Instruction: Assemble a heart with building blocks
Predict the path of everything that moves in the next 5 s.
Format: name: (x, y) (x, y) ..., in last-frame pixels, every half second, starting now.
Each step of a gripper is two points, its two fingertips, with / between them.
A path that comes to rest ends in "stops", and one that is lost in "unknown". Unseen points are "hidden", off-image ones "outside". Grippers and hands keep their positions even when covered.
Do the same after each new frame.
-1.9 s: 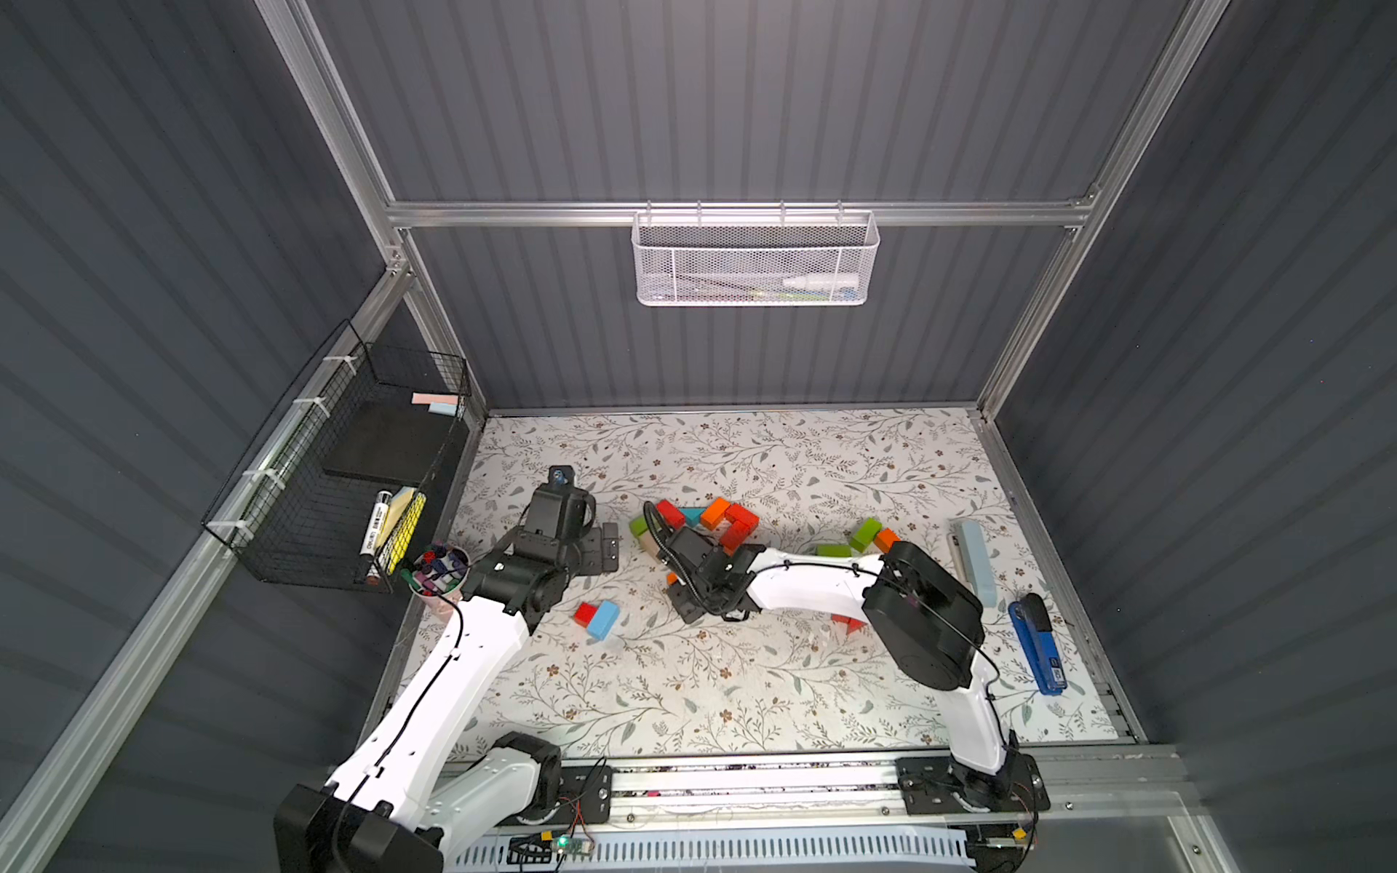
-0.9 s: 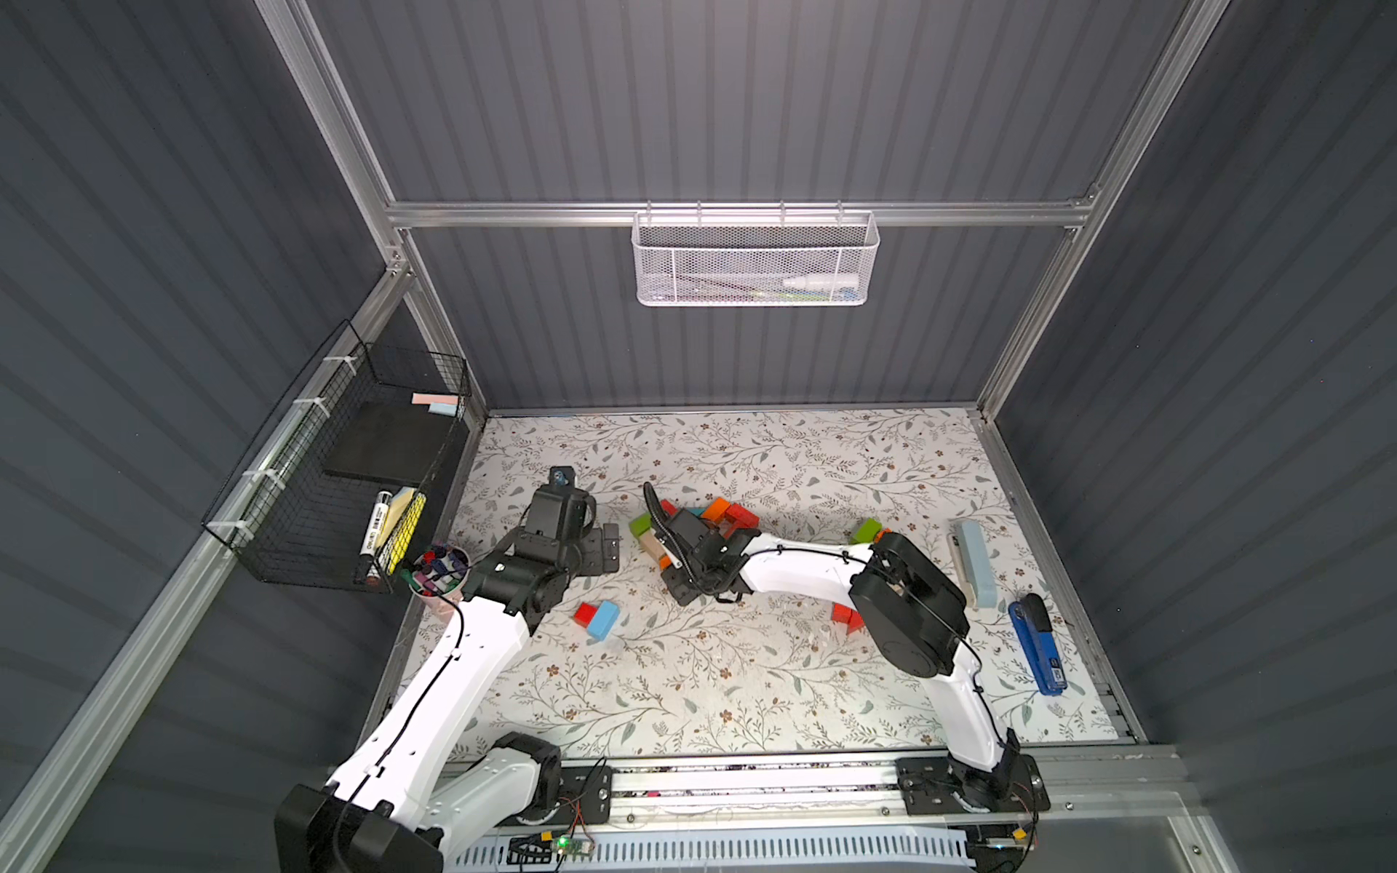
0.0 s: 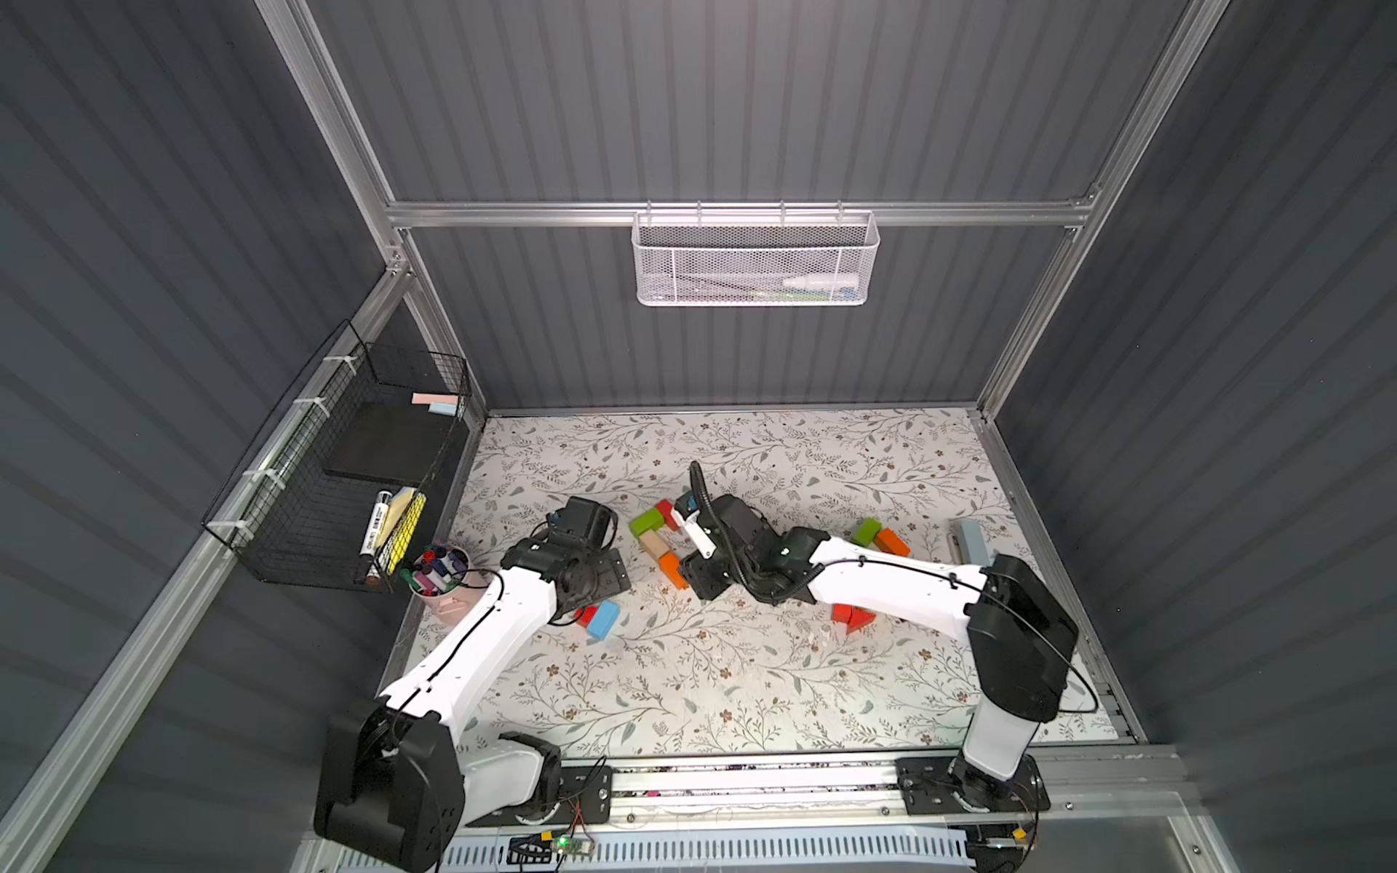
small red cube: (585, 613) (585, 613) (585, 613) hidden hidden hidden (705, 596) (704, 593) (703, 591) stops
robot's left gripper: (568, 600)/(615, 578) (563, 619)/(589, 596) (571, 623)/(594, 601) (578, 619)/(590, 607) (617, 595)/(631, 585) (690, 601)/(704, 593) (691, 598)/(716, 583) (686, 563)/(706, 551) (658, 589)/(662, 587) (672, 598)/(675, 596) (671, 591)/(675, 589)
robot's right gripper: (680, 570)/(703, 551) (708, 589)/(731, 570) (708, 587)/(731, 568) (712, 588)/(735, 570) (744, 584)/(768, 570) (756, 593)/(781, 581) (758, 603)/(782, 592) (751, 610)/(761, 607) (715, 604)/(720, 603) (707, 596)/(711, 596) (708, 586)/(712, 585)

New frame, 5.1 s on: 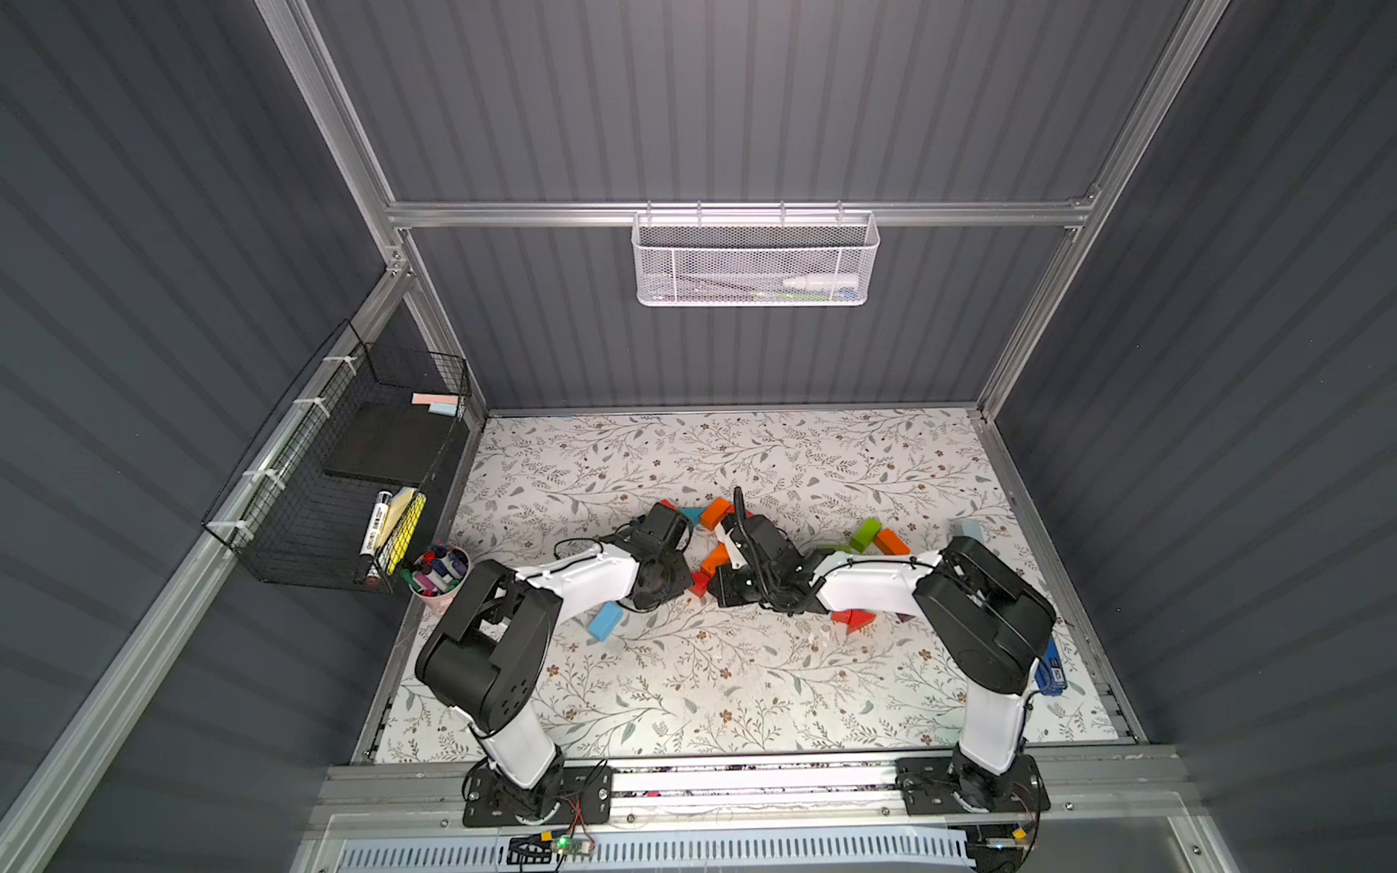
robot's left gripper: (671, 588)/(675, 587) (666, 589)/(670, 587) (644, 557)/(693, 551) (667, 513)/(716, 531) (665, 508)/(714, 528) (666, 508)/(714, 527) (666, 508)/(714, 528) (666, 508)/(714, 528) (666, 508)/(714, 528) (666, 509)/(714, 529) (651, 506)/(702, 524)
robot's right gripper: (708, 586)/(712, 585) (708, 586)/(712, 585) (760, 560)/(771, 558) (829, 570)/(846, 569) (853, 630)/(878, 634) (855, 632)/(881, 636) (882, 620)/(906, 625) (870, 610)/(893, 615) (870, 609)/(886, 611) (831, 591)/(845, 588) (765, 612)/(774, 603)

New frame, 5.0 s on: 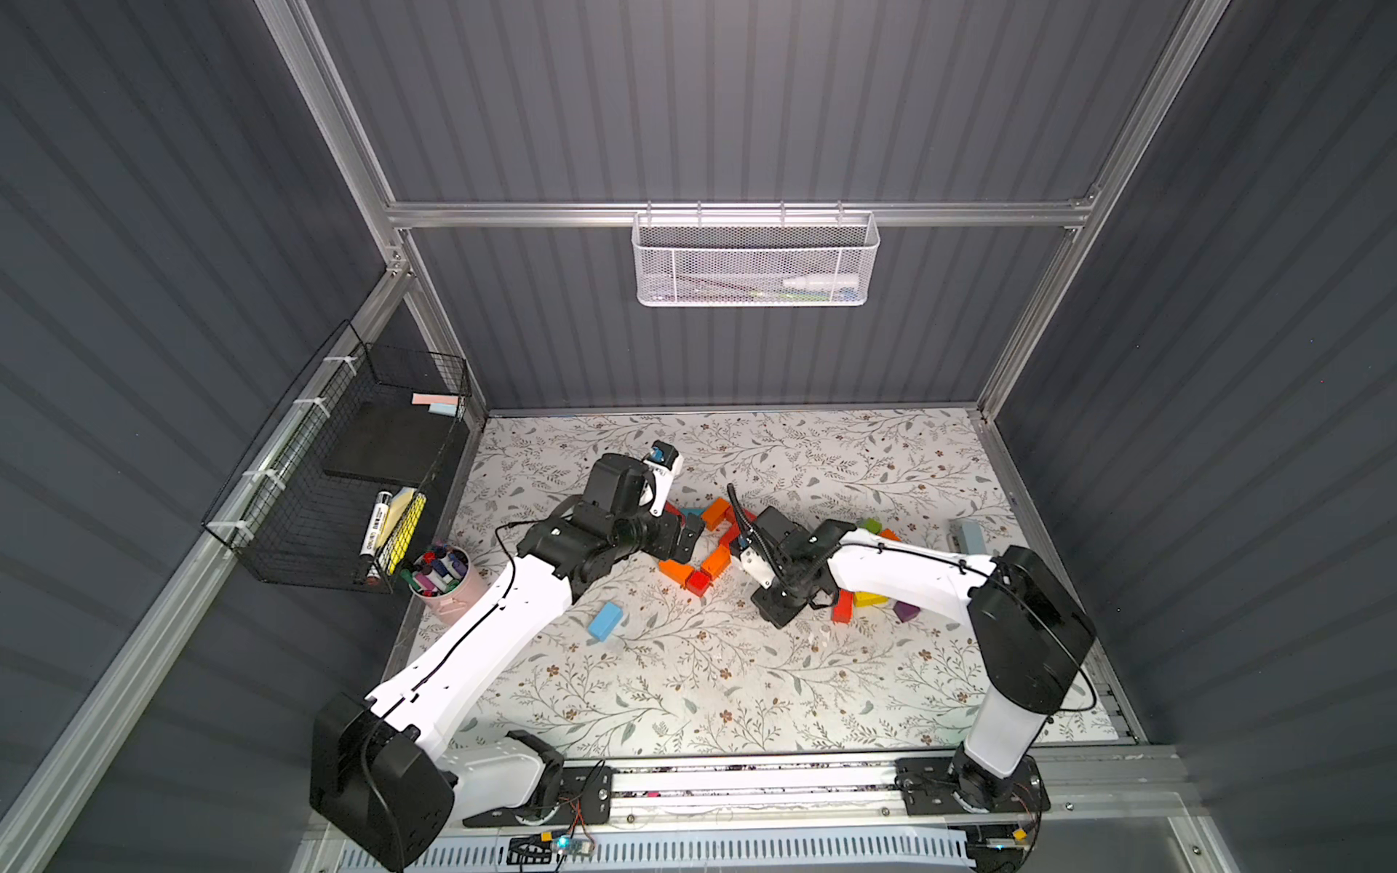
robot's left gripper: (651, 506)/(702, 524) (651, 507)/(702, 525) (651, 507)/(702, 525) (652, 509)/(703, 526) (641, 529)/(693, 543) (639, 529)/(692, 542) (639, 530)/(691, 543) (639, 530)/(691, 543) (639, 531)/(691, 543) (639, 531)/(691, 544) (588, 531)/(643, 530)
robot's right gripper: (765, 612)/(774, 603) (768, 623)/(788, 601) (776, 620)/(792, 609) (787, 634)/(787, 634) (796, 611)/(796, 611) (808, 590)/(825, 587) (819, 569)/(847, 557) (826, 560)/(855, 545) (821, 543)/(835, 536) (816, 542)/(828, 535) (762, 589)/(772, 577)

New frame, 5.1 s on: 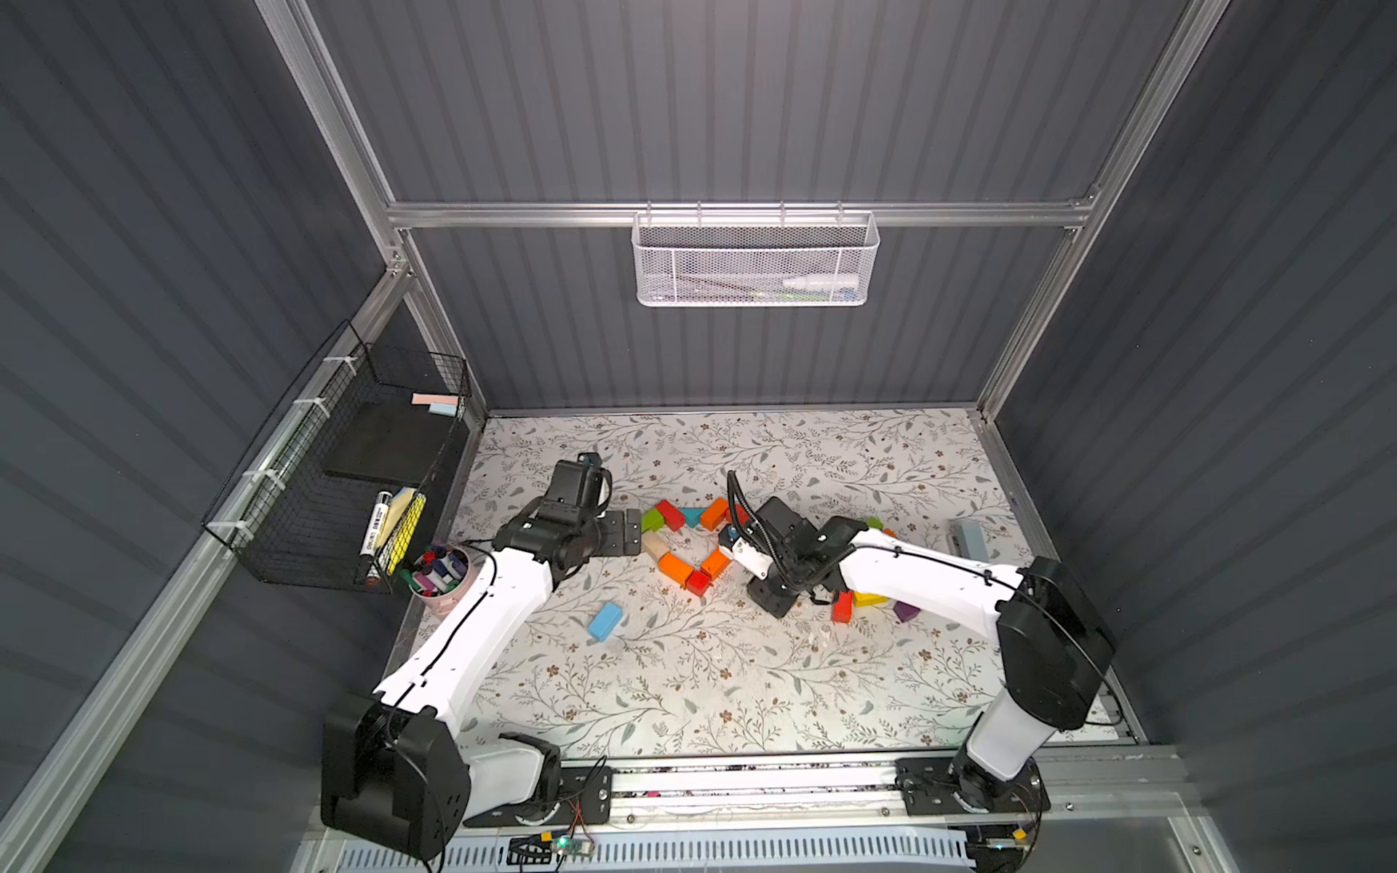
robot's right gripper: (756, 595)/(765, 582) (744, 602)/(752, 589) (744, 606)/(751, 593) (744, 607)/(754, 589) (742, 591)/(762, 568) (824, 579)/(855, 578) (831, 595)/(850, 599) (820, 591)/(834, 597) (809, 588)/(824, 594) (807, 591)/(821, 597) (804, 597)/(833, 608)

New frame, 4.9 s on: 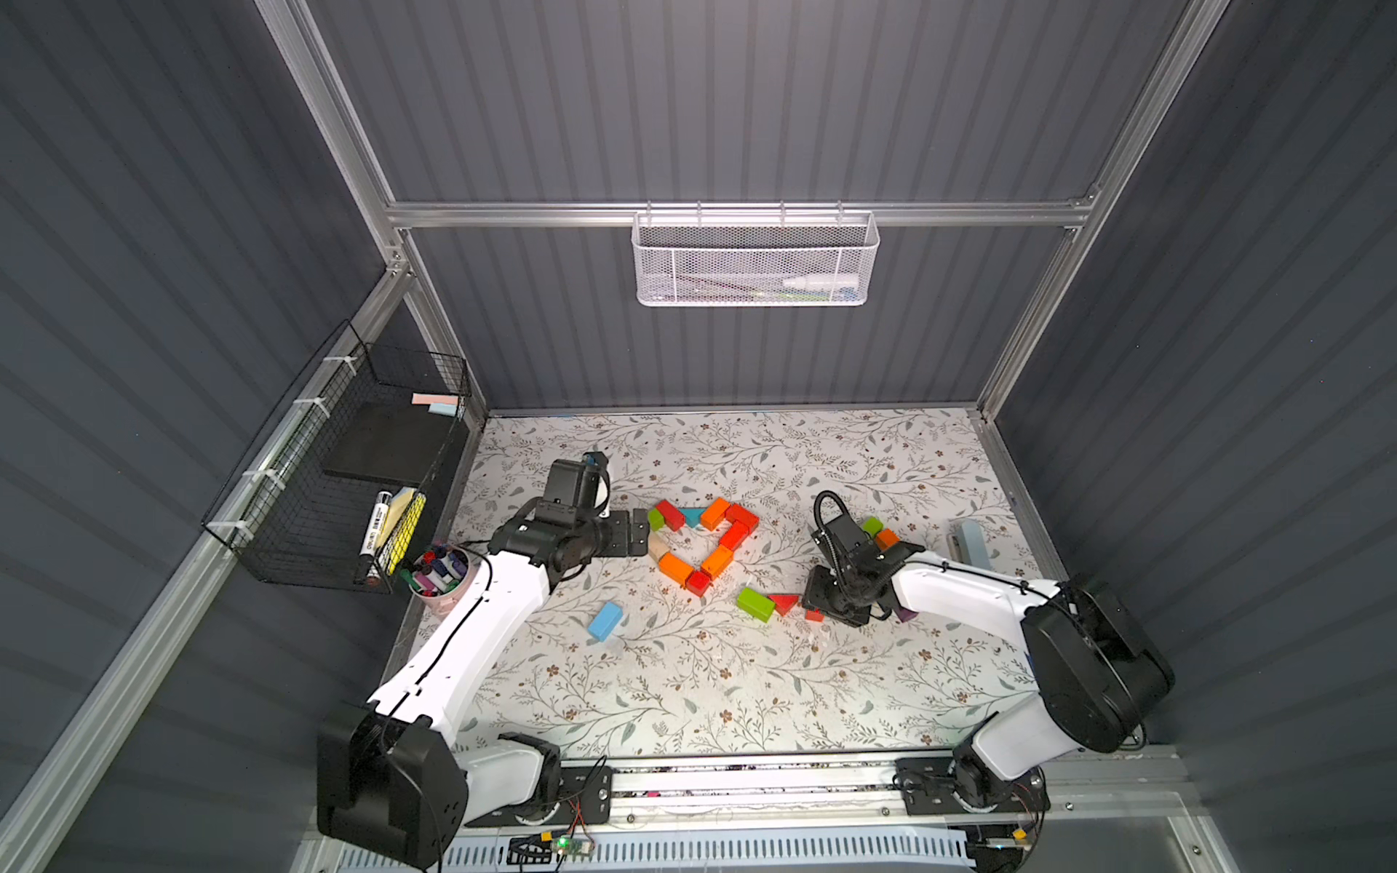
yellow rectangular block: hidden hidden hidden hidden hidden (869, 592) (863, 588) (863, 593) (843, 609) (819, 646) (742, 644)
robot's right gripper: (804, 597)/(830, 607) (821, 598)/(836, 603) (833, 614)/(834, 614) (814, 611)/(815, 611) (835, 604)/(848, 607) (858, 587)/(889, 599) (845, 567)/(869, 574) (856, 579)/(871, 581) (830, 599)/(845, 597) (808, 632)/(823, 632) (734, 631)/(749, 634)

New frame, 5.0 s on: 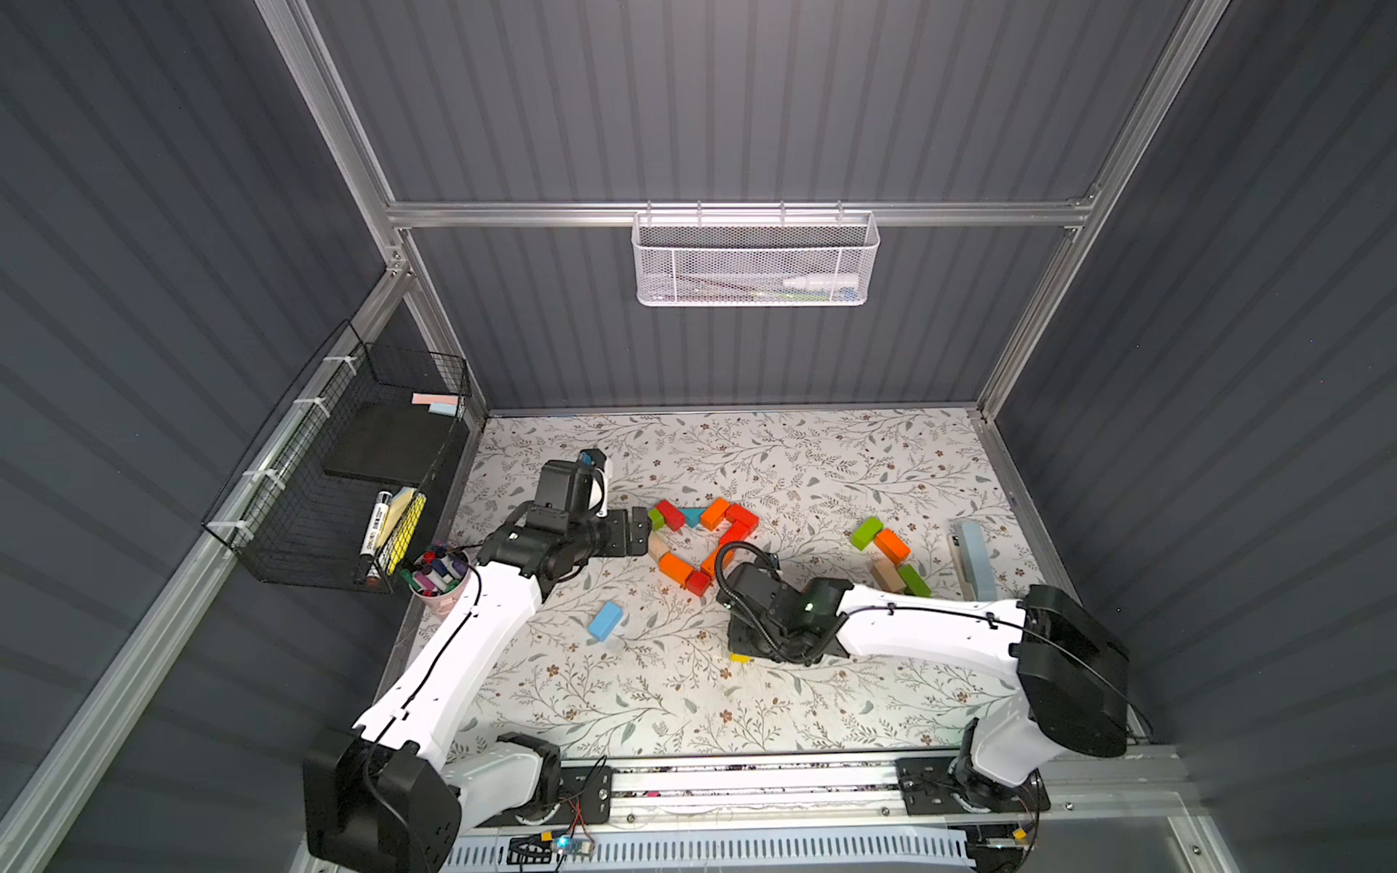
yellow rectangular block: (742, 644) (738, 633) (737, 632) (736, 631) (736, 631) (734, 633) hidden hidden hidden hidden (727, 618)
robot's right gripper: (734, 631)/(749, 634) (730, 617)/(745, 622) (728, 615)/(742, 621) (731, 614)/(744, 621) (729, 612)/(748, 622) (727, 622)/(754, 630) (729, 649)/(748, 647) (731, 642)/(743, 641) (726, 636)/(737, 635) (718, 630)/(728, 629) (776, 593)/(789, 593)

